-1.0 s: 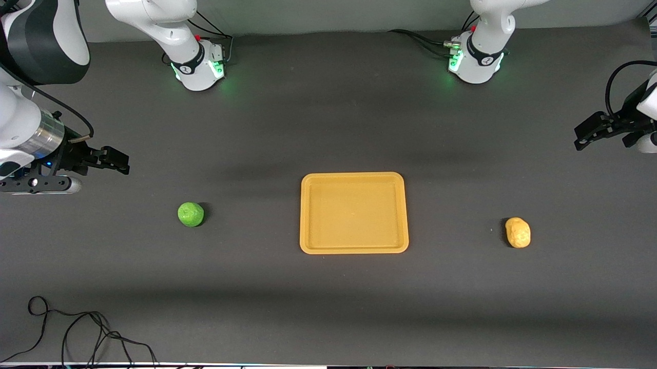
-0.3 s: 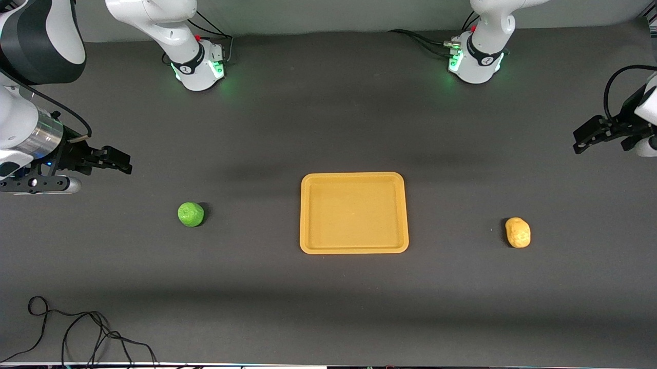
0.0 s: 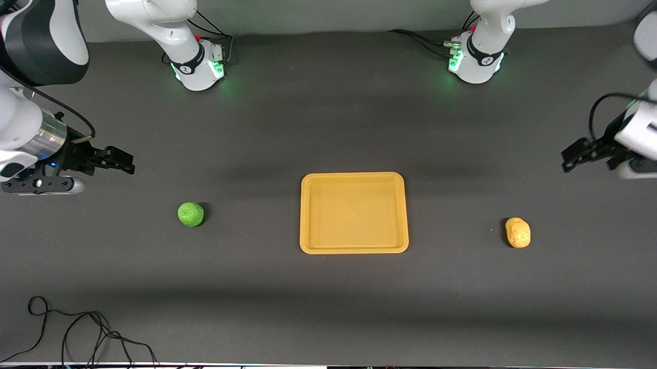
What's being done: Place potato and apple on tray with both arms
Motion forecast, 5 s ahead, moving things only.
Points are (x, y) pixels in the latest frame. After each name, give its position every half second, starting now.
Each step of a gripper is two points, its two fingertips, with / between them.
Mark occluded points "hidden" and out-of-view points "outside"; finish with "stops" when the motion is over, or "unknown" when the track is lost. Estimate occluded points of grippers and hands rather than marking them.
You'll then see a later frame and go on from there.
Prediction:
green apple: (190, 214) (190, 214) (190, 214) (187, 212) (184, 210) (178, 205) (177, 195) (174, 190) (186, 189) (239, 201) (304, 206)
yellow potato: (518, 233) (518, 233) (518, 233) (516, 232) (513, 230) (511, 230) (495, 215) hidden hidden hidden hidden
robot's left gripper: (566, 169)/(608, 166) (538, 197)/(573, 196) (508, 230)/(538, 232) (502, 235)/(531, 238) (501, 235)/(530, 238) (504, 236)/(522, 237) (497, 222)/(517, 223) (417, 211)/(436, 210) (375, 202)/(392, 202) (377, 205)/(400, 205) (391, 212)/(422, 210)
robot's right gripper: (95, 171)/(132, 170) (125, 197)/(159, 195) (163, 210)/(191, 208) (181, 218)/(207, 216) (187, 219)/(206, 217) (169, 209)/(191, 207) (170, 205)/(194, 202) (164, 197)/(189, 193) (177, 196)/(203, 193) (234, 204)/(257, 205) (298, 208)/(320, 213)

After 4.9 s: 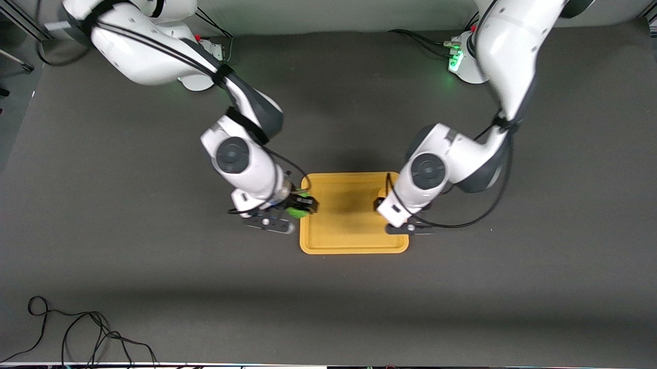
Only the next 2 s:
green apple: (299, 205) (331, 208) (332, 207) stops
robot's left gripper: (383, 210)/(413, 209) (454, 200)/(491, 197) (543, 170)/(585, 170) (556, 169)/(598, 169) (555, 169)/(596, 169)
robot's right gripper: (290, 207)/(312, 211) (318, 209)/(338, 214) (326, 205)/(347, 210) (306, 212)/(333, 220) (229, 206)/(262, 212)

